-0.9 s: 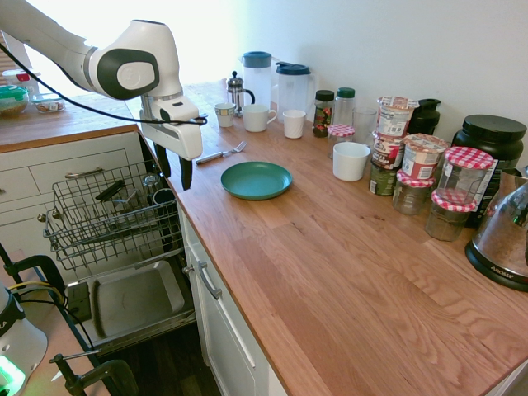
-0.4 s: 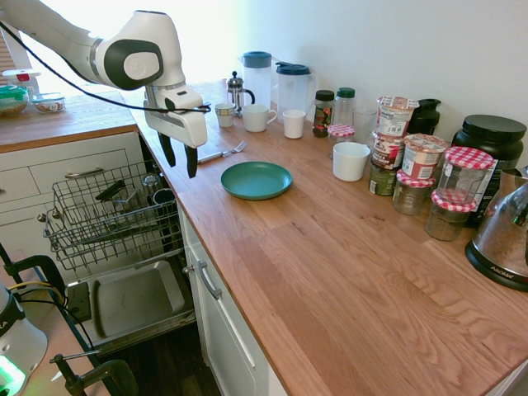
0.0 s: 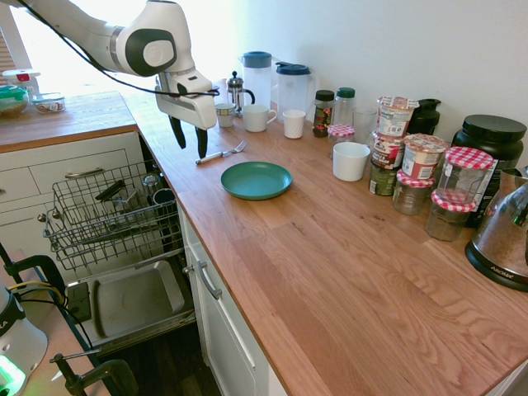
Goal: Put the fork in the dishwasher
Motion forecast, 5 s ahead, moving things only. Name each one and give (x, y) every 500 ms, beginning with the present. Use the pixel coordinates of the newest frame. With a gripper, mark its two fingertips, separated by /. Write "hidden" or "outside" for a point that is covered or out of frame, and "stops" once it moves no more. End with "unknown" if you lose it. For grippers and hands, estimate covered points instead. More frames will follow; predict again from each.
metal fork with white handle: (220, 154) (220, 154) (220, 154) (220, 154) (220, 154) (220, 154) (219, 153) (216, 152) (194, 143) (155, 132) (133, 139)
gripper: (206, 155)/(188, 146) (221, 145)/(204, 138) (226, 149)/(211, 143) (227, 154)/(213, 147) (229, 158)/(215, 150) (228, 157)/(215, 151) (225, 155)/(220, 152) (223, 152)/(222, 151) (201, 141)/(201, 140) (153, 132)/(152, 132) (143, 136)/(142, 135)

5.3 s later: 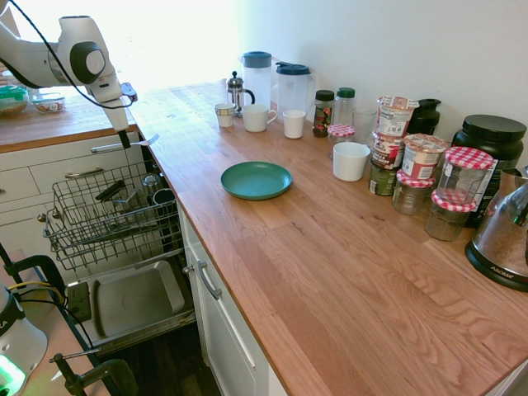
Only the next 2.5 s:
metal fork with white handle: (125, 145) (96, 173) (102, 200) (111, 214) (114, 224) (116, 233)
gripper: (126, 147)/(126, 146) (97, 173)/(97, 172) (103, 198)/(102, 197) (113, 214)/(112, 214) (115, 220)/(115, 220) (115, 223)/(114, 219)

